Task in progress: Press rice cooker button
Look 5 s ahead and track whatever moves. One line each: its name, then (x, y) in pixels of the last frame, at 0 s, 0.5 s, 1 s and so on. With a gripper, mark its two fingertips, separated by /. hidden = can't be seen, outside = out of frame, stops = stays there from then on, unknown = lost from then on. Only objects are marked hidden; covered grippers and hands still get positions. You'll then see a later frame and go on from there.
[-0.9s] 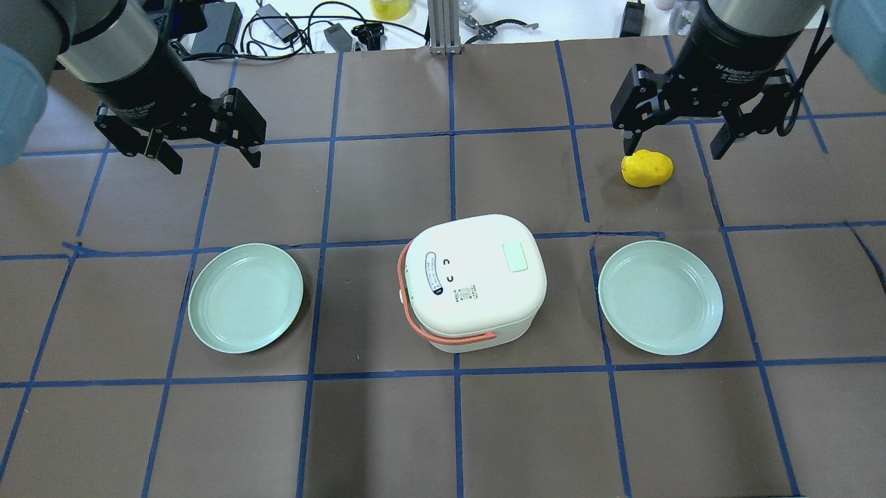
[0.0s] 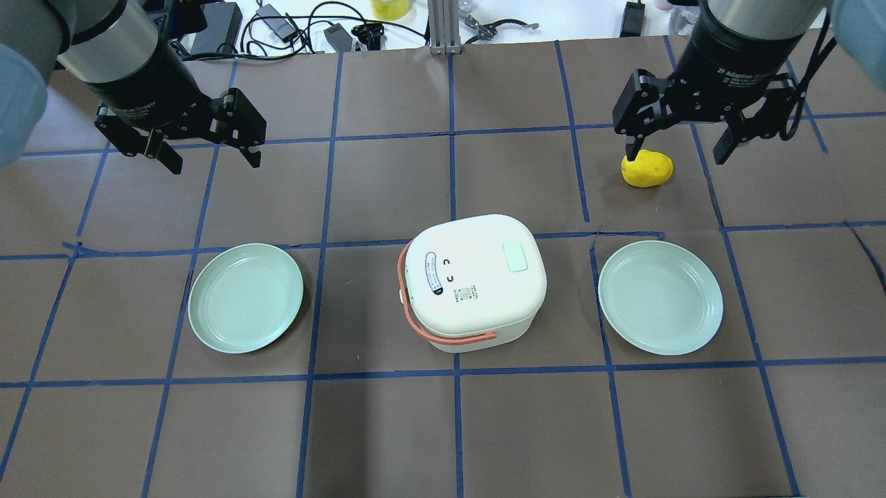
robot's right gripper: (631, 152)/(712, 155) (627, 149)/(708, 153) (628, 151)/(708, 156) (593, 170)/(643, 174) (552, 212)/(552, 212) (538, 239)/(538, 239) (525, 247)/(526, 247) (517, 258)/(517, 258) (516, 261)/(516, 261) (516, 261)/(517, 261) (516, 247)/(516, 247)

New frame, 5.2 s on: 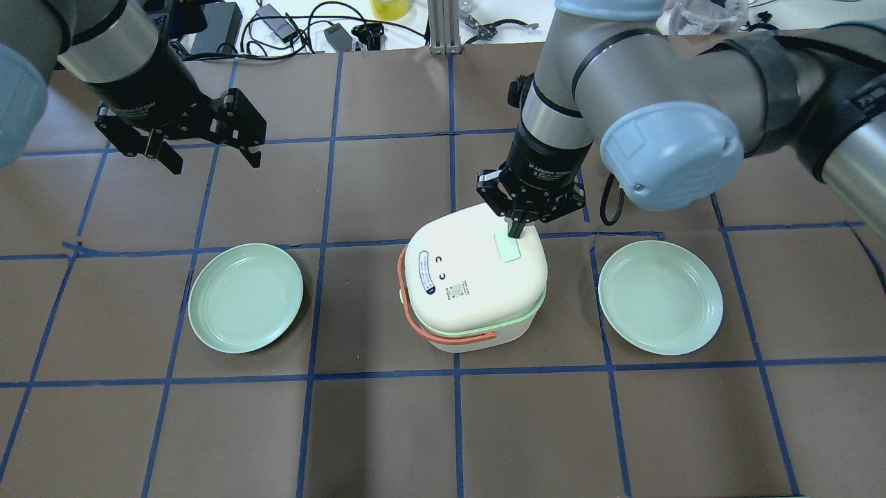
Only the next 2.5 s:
robot's right gripper: (514, 233)/(515, 233) (508, 169)/(563, 178) (568, 140)/(649, 149) (613, 131)/(695, 136) (648, 129)/(730, 131) (650, 129)/(732, 131)

